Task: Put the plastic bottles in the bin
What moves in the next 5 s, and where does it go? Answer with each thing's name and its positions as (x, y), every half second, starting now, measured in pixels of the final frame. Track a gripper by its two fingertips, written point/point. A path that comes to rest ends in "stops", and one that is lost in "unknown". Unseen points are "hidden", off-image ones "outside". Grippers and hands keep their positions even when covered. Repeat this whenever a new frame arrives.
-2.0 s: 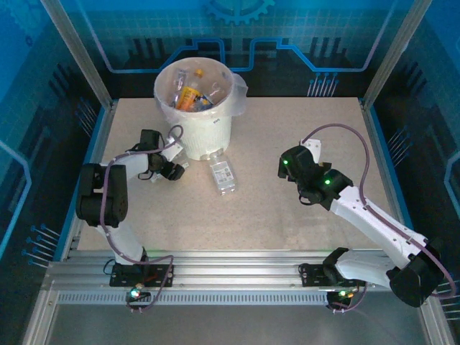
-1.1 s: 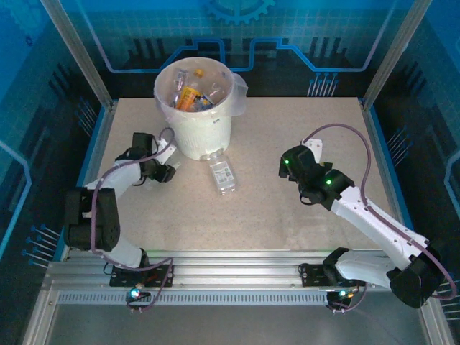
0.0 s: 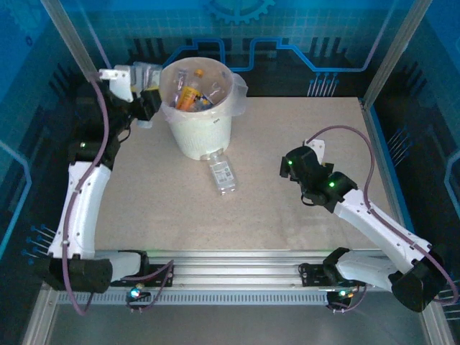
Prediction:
clear bottle with green band: (146, 91) (194, 63) (201, 72) (207, 82) (209, 86) stops
robot's left gripper: (140, 88)/(156, 90) (190, 59)/(204, 63) (203, 68)/(217, 71) (201, 80)/(215, 82) (199, 81)/(219, 84) (197, 67)/(215, 70) (207, 70)/(217, 72) (206, 76)/(220, 80) (188, 63)/(216, 70) (156, 107)/(185, 107) (147, 148)/(173, 142)
robot's right gripper: (290, 161)/(319, 166) (290, 161)/(319, 166) (290, 162)/(319, 167) (290, 162)/(319, 167) (290, 162)/(319, 167) (290, 162)/(319, 167) (289, 162)/(318, 167) (288, 164)/(316, 168) (271, 169)/(299, 168) (230, 181)/(254, 172) (217, 186)/(239, 176)

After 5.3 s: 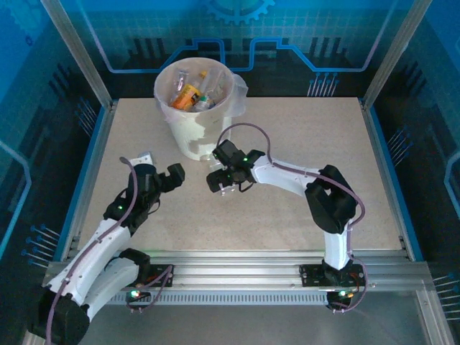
clear square bottle with white label: (222, 172) (222, 172) (221, 172) (227, 175) (238, 167) (233, 158) (231, 154) (230, 152) (216, 109) (199, 79) (185, 73)
robot's left gripper: (154, 176)/(177, 167) (159, 180)/(181, 171) (161, 181)/(183, 172) (164, 183)/(185, 172) (188, 178)/(206, 171) (217, 158)/(230, 159) (222, 156)/(230, 156) (223, 151)/(230, 152) (211, 110)/(221, 115) (175, 57)/(190, 62) (172, 63)/(184, 69)
robot's right gripper: (215, 183)/(237, 174) (216, 184)/(237, 173) (216, 188)/(237, 177) (221, 190)/(239, 179) (235, 185)/(254, 175) (227, 177)/(247, 165) (225, 178)/(244, 164) (223, 175)/(246, 159) (233, 170)/(257, 152) (238, 170)/(264, 153) (236, 171)/(262, 155)

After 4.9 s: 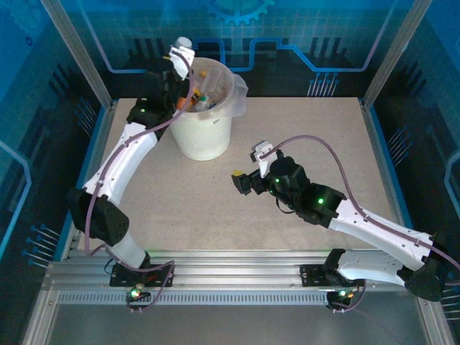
clear square bottle with white label: (183, 70) (187, 79) (188, 86) stops
robot's left gripper: (170, 61)/(183, 67) (174, 67)/(185, 73) (177, 75)/(196, 88) (184, 73)/(205, 88) (156, 86)/(187, 95) (139, 147)/(168, 146) (138, 172)/(165, 169) (139, 174)/(165, 170) (137, 172)/(162, 167) (141, 167)/(165, 164) (145, 162)/(168, 160)
robot's right gripper: (237, 171)/(263, 155) (236, 171)/(262, 155) (237, 170)/(263, 155) (238, 170)/(264, 155) (250, 164)/(278, 153) (277, 162)/(308, 157) (288, 170)/(317, 165) (299, 171)/(327, 170) (305, 170)/(332, 169) (306, 167)/(333, 167) (304, 167)/(331, 165)

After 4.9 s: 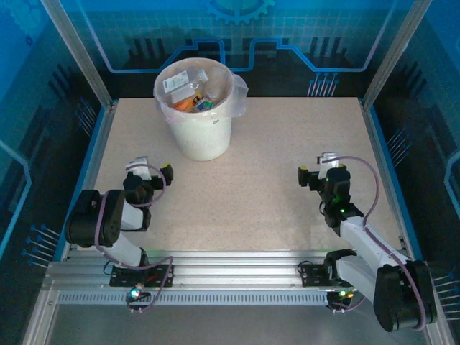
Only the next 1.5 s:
robot's left gripper: (143, 166)/(166, 164) (150, 160)/(172, 159) stops
robot's right gripper: (305, 166)/(331, 165) (301, 166)/(325, 162) (293, 164)/(315, 159) (295, 162)/(318, 157)

